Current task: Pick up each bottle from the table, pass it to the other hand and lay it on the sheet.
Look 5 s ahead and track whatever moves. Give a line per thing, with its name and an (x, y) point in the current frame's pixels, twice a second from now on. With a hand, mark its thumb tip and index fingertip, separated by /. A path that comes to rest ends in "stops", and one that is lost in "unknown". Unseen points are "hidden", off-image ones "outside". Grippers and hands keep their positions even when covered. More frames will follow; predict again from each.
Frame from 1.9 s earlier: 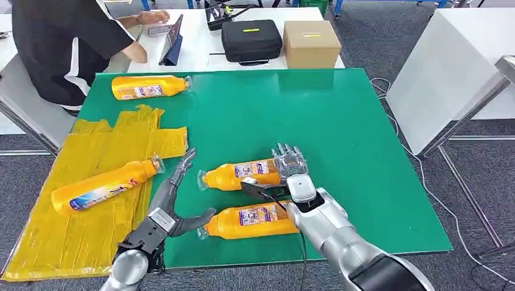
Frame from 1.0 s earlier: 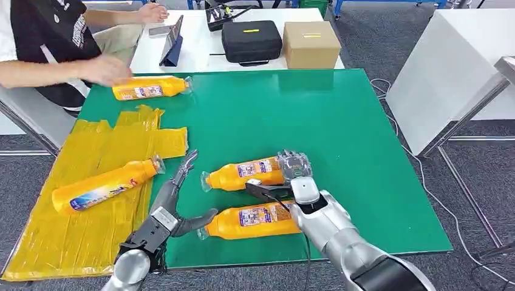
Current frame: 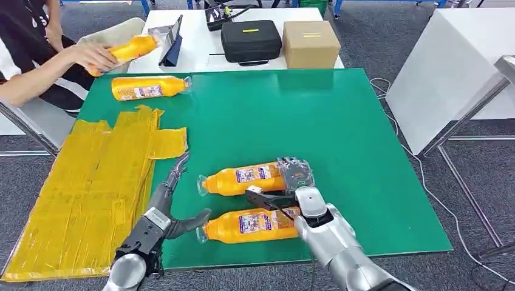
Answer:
orange detergent bottle: (124, 53) (148, 69) (150, 74) stops
orange detergent bottle: (248, 178) (249, 165) (249, 148) (268, 130) (262, 131) (237, 146) (210, 164) (203, 166) (196, 164) (190, 161) (182, 163)
left robot hand: (209, 211)/(188, 152) (204, 205)/(178, 147) (193, 194)/(160, 142) (179, 181)/(139, 137) (181, 181)/(143, 137) (195, 189)/(163, 145) (213, 198)/(183, 157) (214, 198)/(183, 156) (209, 194)/(181, 150) (203, 191)/(180, 145) (199, 189)/(187, 137)
right robot hand: (269, 194)/(279, 159) (278, 186)/(287, 147) (283, 169)/(294, 129) (274, 159)/(297, 126) (261, 164)/(285, 132) (241, 179)/(259, 142) (222, 197)/(231, 154) (220, 199)/(225, 156) (217, 200)/(224, 157) (215, 200)/(222, 158) (212, 203)/(218, 160)
person's right hand: (105, 50)/(117, 62) (126, 36)/(138, 46) outside outside outside outside outside outside outside outside outside
person's left hand: (53, 46)/(60, 51) (62, 42)/(70, 49) (117, 26)/(125, 27) (155, 21)/(164, 20) (156, 22)/(165, 21) (157, 22)/(166, 21) (154, 23)/(167, 20) (150, 27)/(167, 20) (154, 27)/(170, 19) (158, 26)/(172, 18) (160, 25)/(173, 17)

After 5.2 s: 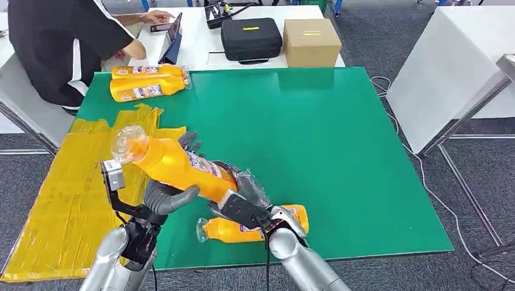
orange detergent bottle: (178, 166) (180, 164) (183, 163) (152, 160) (121, 157) (118, 163) (116, 170) (113, 177) (117, 176) (120, 175) (123, 175)
left robot hand: (198, 188)/(195, 133) (200, 184)/(198, 138) (204, 182)/(201, 149) (178, 173)/(156, 140) (152, 163)/(111, 132) (145, 169)/(115, 140) (138, 176)/(118, 147) (131, 182)/(121, 155) (133, 181)/(124, 155) (135, 181)/(127, 155) (137, 180)/(128, 152)
right robot hand: (210, 204)/(216, 162) (212, 204)/(218, 162) (213, 203)/(220, 162) (227, 202)/(240, 152) (240, 200)/(260, 141) (246, 203)/(264, 145) (253, 206)/(268, 149) (259, 209)/(272, 154) (256, 208)/(268, 153) (253, 208)/(264, 152) (252, 208)/(262, 151)

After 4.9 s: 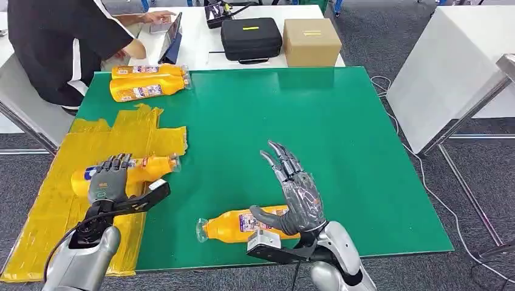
orange detergent bottle: (253, 224) (253, 224) (253, 224) (253, 224) (253, 224) (253, 224) (254, 223) (254, 221) (251, 214) (247, 212) (246, 207)
left robot hand: (137, 181)/(130, 154) (139, 175)/(123, 141) (142, 169)/(117, 128) (144, 163)/(111, 114) (156, 170)/(124, 117) (168, 178)/(137, 119) (173, 177)/(144, 120) (177, 174)/(150, 120) (178, 174)/(152, 120) stops
right robot hand: (251, 207)/(261, 151) (254, 208)/(266, 152) (256, 208)/(270, 153) (259, 209)/(275, 154) (255, 220)/(262, 172) (252, 232)/(248, 190) (258, 235)/(259, 192) (266, 235)/(273, 190) (266, 231)/(271, 191) stops

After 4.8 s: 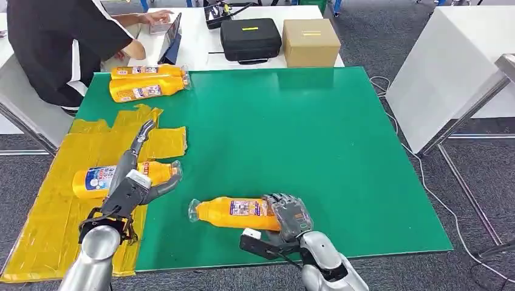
orange detergent bottle: (126, 178) (126, 178) (126, 178) (126, 178) (126, 178) (126, 178) (126, 178) (126, 178) (125, 178) (110, 136) (83, 61)
orange detergent bottle: (245, 214) (249, 196) (247, 178) (237, 158) (220, 156) (201, 162) (183, 174) (187, 169) (191, 167) stops
left robot hand: (179, 174)/(154, 121) (179, 178)/(154, 124) (181, 183)/(159, 129) (183, 189)/(171, 135) (178, 182)/(167, 134) (171, 177)/(163, 126) (178, 177)/(175, 124) (183, 176)/(181, 121) (187, 173)/(186, 121) (189, 173)/(188, 121) (190, 170)/(190, 128)
right robot hand: (262, 233)/(263, 197) (268, 222)/(274, 183) (267, 207)/(278, 168) (254, 188)/(274, 151) (241, 187)/(259, 148) (225, 191)/(239, 152) (207, 207)/(216, 166) (211, 203)/(220, 163) (214, 202)/(223, 163) stops
person's right hand: outside outside outside outside outside outside outside outside (114, 71)/(115, 85) (94, 127)/(97, 149) (82, 72)/(104, 91)

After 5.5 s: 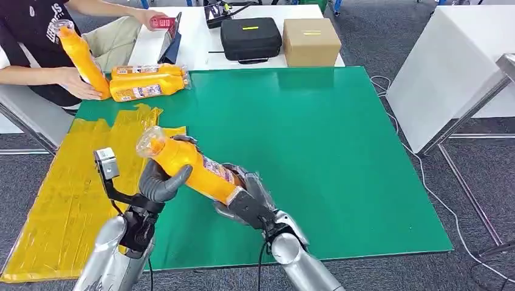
orange detergent bottle: (193, 166) (183, 163) (173, 160) (147, 161) (119, 165) (126, 177) (130, 185) stops
left robot hand: (191, 167)/(194, 140) (186, 164)/(186, 136) (181, 160)/(177, 133) (168, 167)/(166, 137) (155, 178)/(155, 145) (161, 188)/(162, 158) (166, 193)/(164, 165) (168, 193)/(165, 164) (172, 193)/(165, 161) (181, 199)/(168, 166) (202, 207)/(191, 169)
right robot hand: (215, 203)/(224, 164) (232, 205)/(244, 155) (249, 207)/(263, 146) (246, 209)/(255, 143) (239, 209)/(242, 141) (232, 203)/(240, 137) (228, 204)/(237, 139) (228, 209)/(237, 145) (230, 218)/(239, 155) (234, 225)/(244, 162) (241, 229)/(253, 166)
person's right hand: (84, 74)/(102, 93) (117, 41)/(131, 52) (150, 9)/(161, 10) (157, 4)/(168, 2) (158, 5)/(169, 3) (157, 4)/(168, 3) (158, 5)/(169, 4) (161, 8)/(172, 9) (163, 13)/(176, 13) stops
person's left hand: (151, 30)/(167, 17) (152, 20)/(166, 11) (152, 10)/(164, 4) (153, 8)/(165, 3) (154, 9)/(165, 3) (153, 10)/(165, 3) (154, 10)/(164, 3) (156, 10)/(167, 4) stops

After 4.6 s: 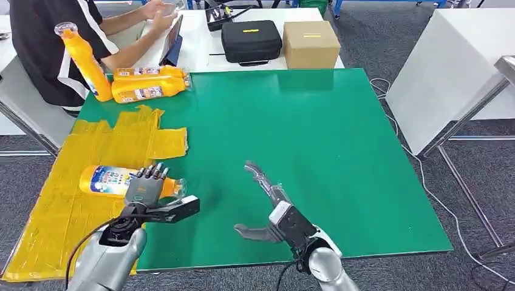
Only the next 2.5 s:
left robot hand: (183, 201)/(169, 168) (207, 209)/(196, 169) (215, 209)/(208, 163) (192, 214)/(202, 159) (172, 210)/(194, 165) (168, 215)/(193, 165)
right robot hand: (235, 227)/(245, 163) (243, 229)/(255, 166) (249, 226)/(267, 162) (262, 213)/(293, 151) (264, 222)/(295, 156) (262, 233)/(291, 163)

